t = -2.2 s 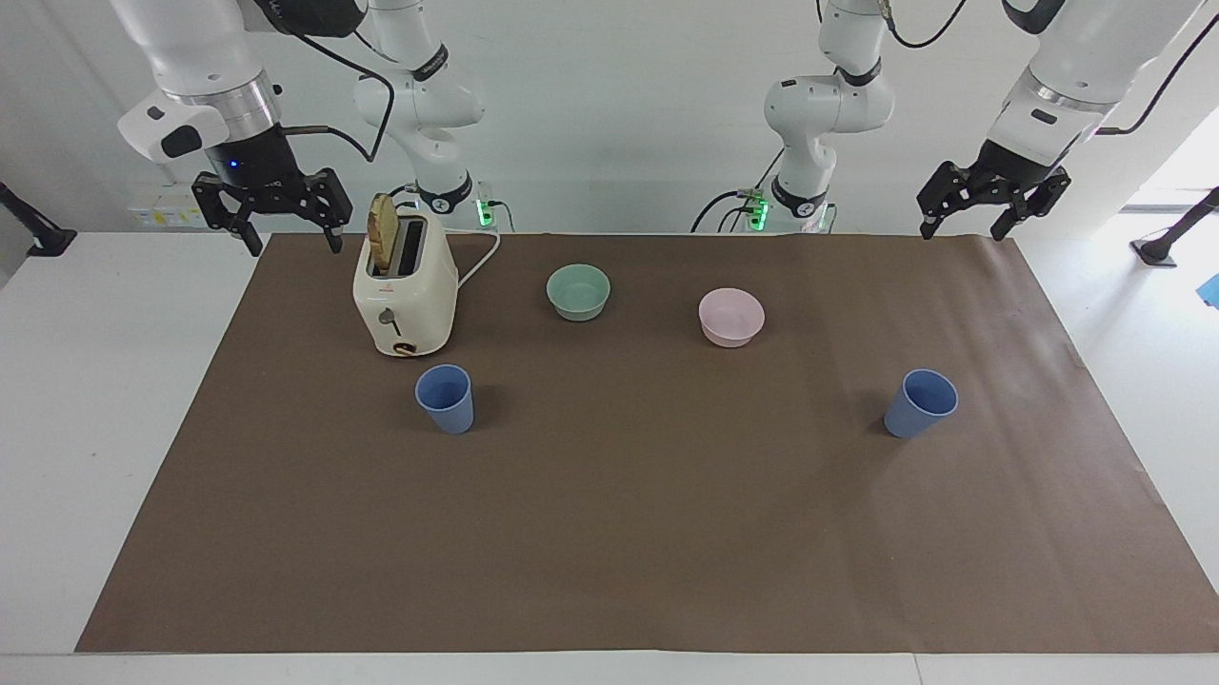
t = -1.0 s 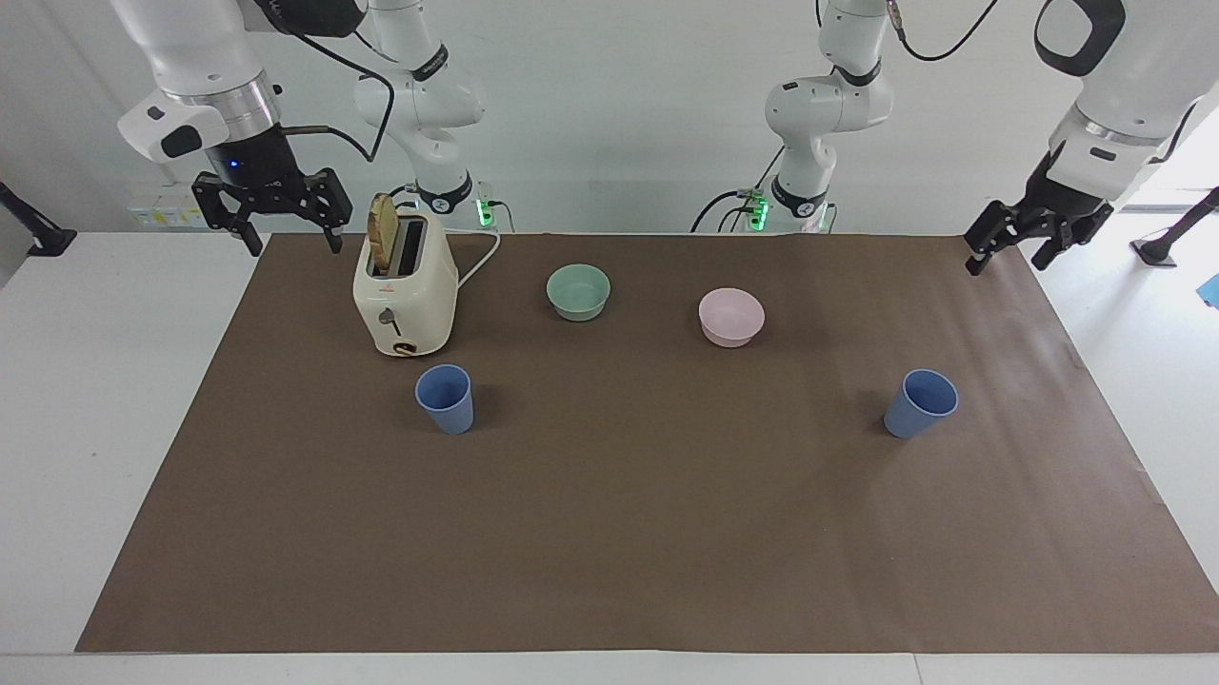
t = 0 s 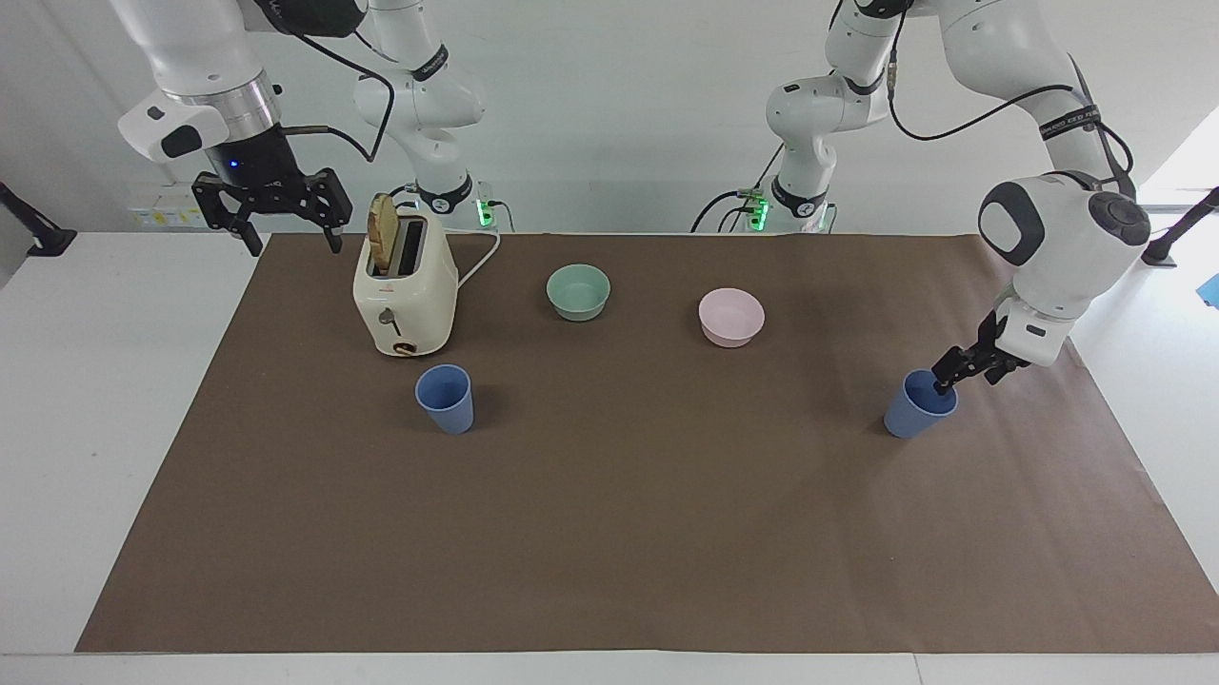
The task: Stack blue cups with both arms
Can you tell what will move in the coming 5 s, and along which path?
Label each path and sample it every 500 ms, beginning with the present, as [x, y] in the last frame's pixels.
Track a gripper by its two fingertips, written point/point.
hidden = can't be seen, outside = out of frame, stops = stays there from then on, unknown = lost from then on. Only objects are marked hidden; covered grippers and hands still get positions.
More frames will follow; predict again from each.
blue cup: [920, 403] [920, 403] [926, 407] [925, 399] [802, 387] [701, 392] [665, 394] stops
left gripper: [257, 253]/[337, 251] [257, 253]/[337, 251] [257, 253]/[337, 251] [257, 253]/[337, 251] [257, 253]/[337, 251] [257, 253]/[337, 251] [257, 253]/[337, 251] [260, 254]/[340, 251] [263, 255]/[343, 251] [288, 267]/[364, 261] [332, 321]/[405, 313]
right gripper: [939, 390]/[992, 382] [935, 398]/[966, 392] [947, 399]/[956, 397] [946, 391]/[956, 388] [822, 379]/[832, 378] [718, 381]/[725, 385] [679, 382]/[688, 386] [682, 385]/[713, 383] [689, 388]/[746, 379] [810, 340]/[875, 335] [896, 305]/[965, 305]

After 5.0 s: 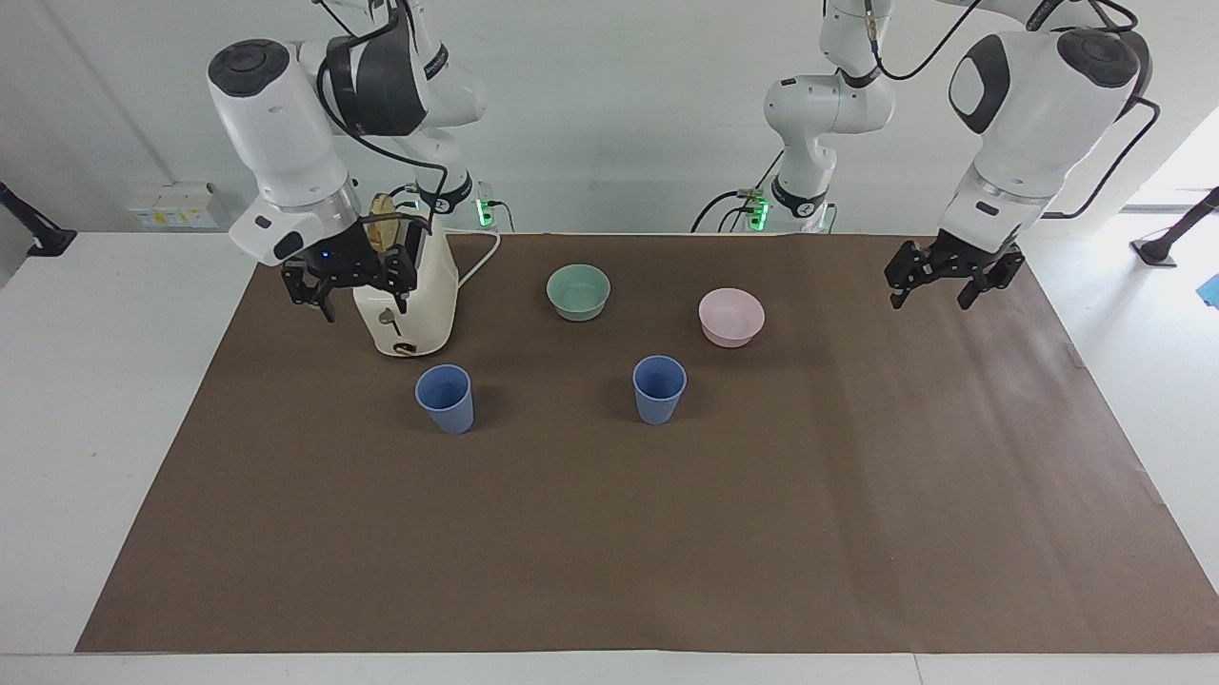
blue cup: [446, 398] [446, 398] [446, 398] [446, 398] [446, 398] [446, 398] [452, 394] [493, 382] [559, 372] [612, 371] [639, 358]
left gripper: [331, 320]/[404, 312] [361, 370]/[429, 360] [374, 384]/[440, 373] [389, 392]/[452, 381] [402, 400]/[461, 388] [400, 403]/[457, 390] [423, 398]/[442, 391] [466, 383]/[476, 377] [533, 367]/[542, 362] [587, 363]/[597, 358] [615, 350]/[624, 344]
right gripper: [895, 306]/[964, 306] [934, 246]/[1007, 248] [935, 222]/[1009, 224] [932, 209]/[1006, 211] stops

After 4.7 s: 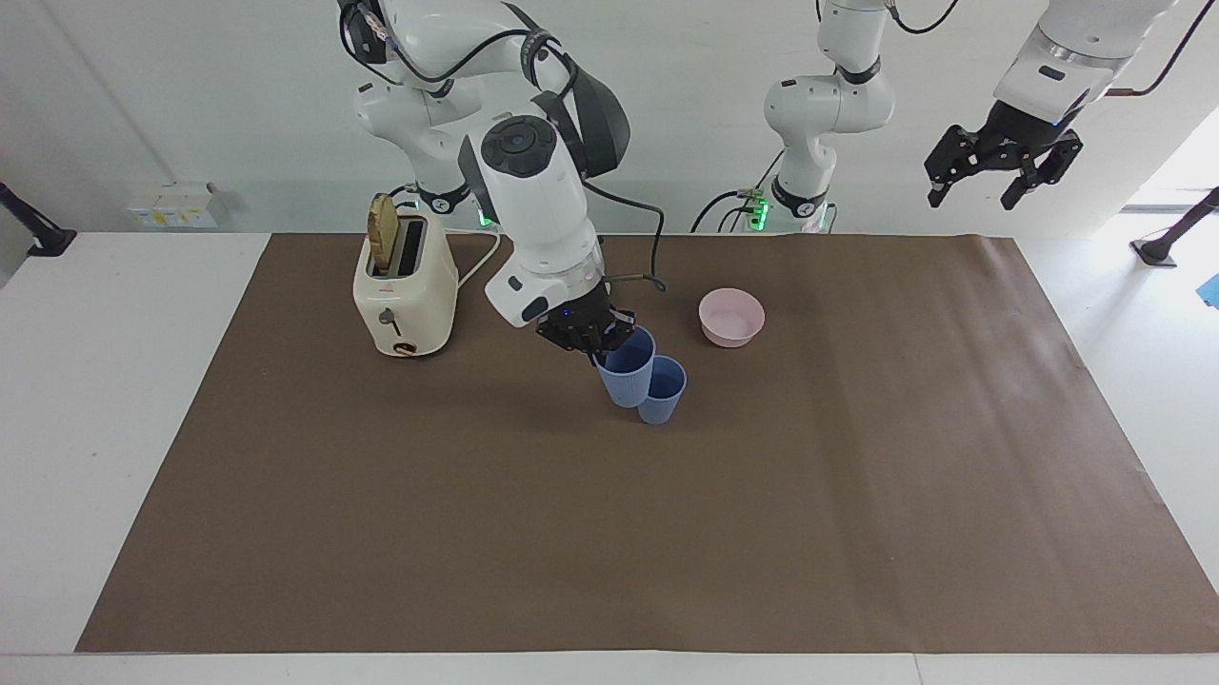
blue cup: [625, 365] [649, 353] [655, 344] [661, 348] [666, 353] [662, 358] [659, 367] [655, 373] stops
left gripper: [600, 358]/[609, 352] [625, 344]/[635, 338] [632, 336]/[642, 330] [639, 341]/[649, 336] [645, 348]/[654, 342] [640, 353]/[649, 347] [637, 360]/[646, 354] [633, 365]/[642, 360] [625, 373]/[651, 363] [611, 371]/[651, 367] [565, 343]/[631, 342]

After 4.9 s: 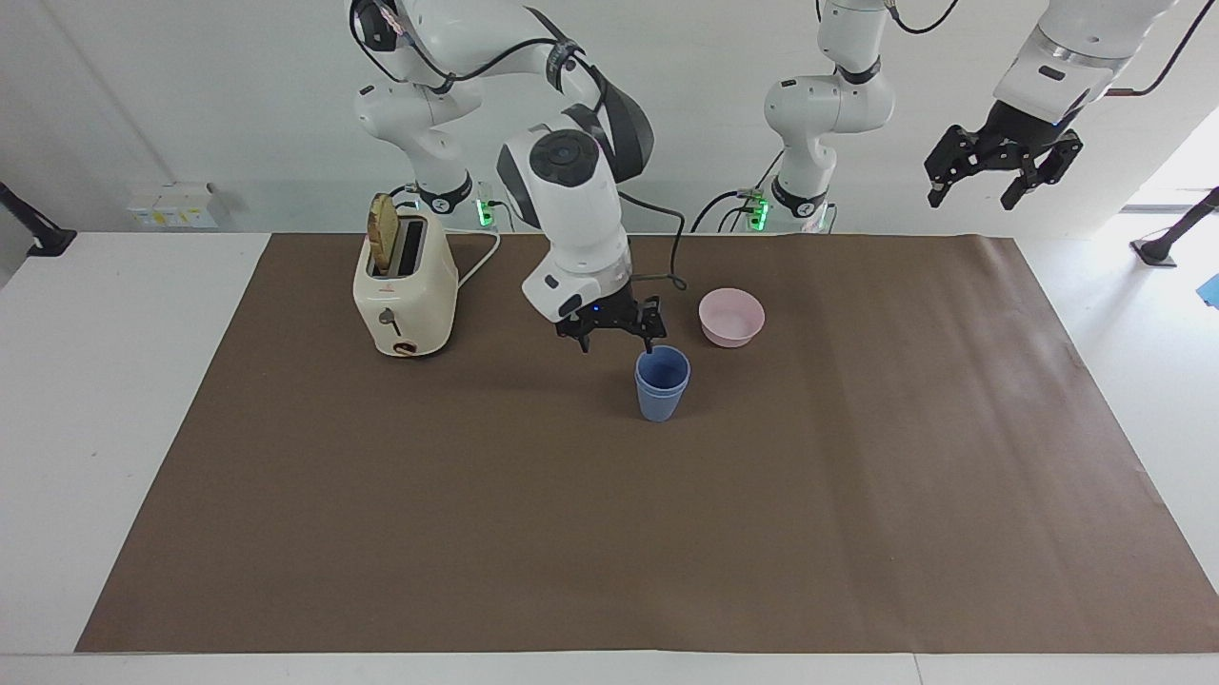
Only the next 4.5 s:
left gripper: [585, 350]/[649, 350] [469, 306]/[539, 304] [377, 270]/[451, 268] [347, 246]/[423, 244] [318, 240]/[393, 243] [307, 238]/[381, 242] [303, 236]/[377, 240] stops

